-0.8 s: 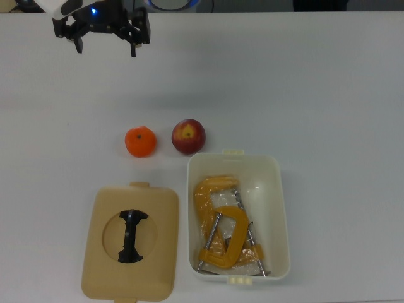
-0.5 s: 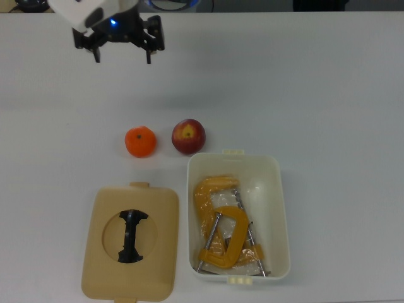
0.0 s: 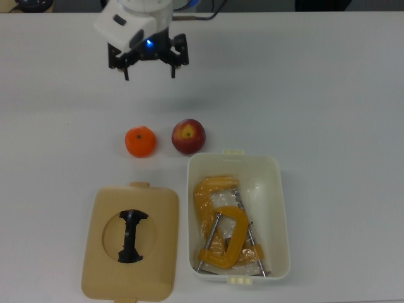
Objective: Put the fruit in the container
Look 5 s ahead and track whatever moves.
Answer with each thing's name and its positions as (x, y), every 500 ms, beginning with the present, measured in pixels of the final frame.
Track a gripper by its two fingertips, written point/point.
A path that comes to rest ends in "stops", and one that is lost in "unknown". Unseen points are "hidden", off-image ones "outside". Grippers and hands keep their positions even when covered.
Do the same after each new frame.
red apple: (189, 136) (189, 136) (190, 137) (194, 137) (196, 135) (201, 144) (208, 187) (216, 194) stops
gripper: (128, 77)/(171, 75) (162, 110)/(200, 104) (177, 132)/(212, 124) (180, 135)/(209, 128) (179, 132)/(210, 126) (180, 135)/(216, 128) (196, 156)/(233, 151) (175, 129)/(216, 125) (122, 119)/(161, 120) (127, 135)/(163, 135) (126, 142)/(156, 141)

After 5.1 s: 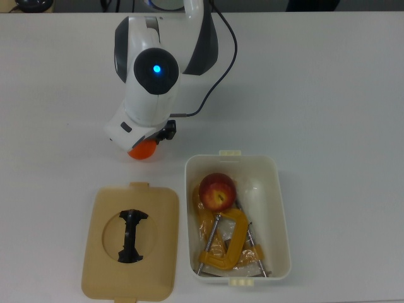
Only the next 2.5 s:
orange: (141, 144) (151, 148) (203, 165) (204, 171) (205, 174) (205, 174)
gripper: (125, 142)/(155, 142) (134, 146)/(169, 147) (184, 165)/(222, 166) (175, 139)/(219, 141) (131, 84)/(176, 82) (114, 84)/(159, 82)

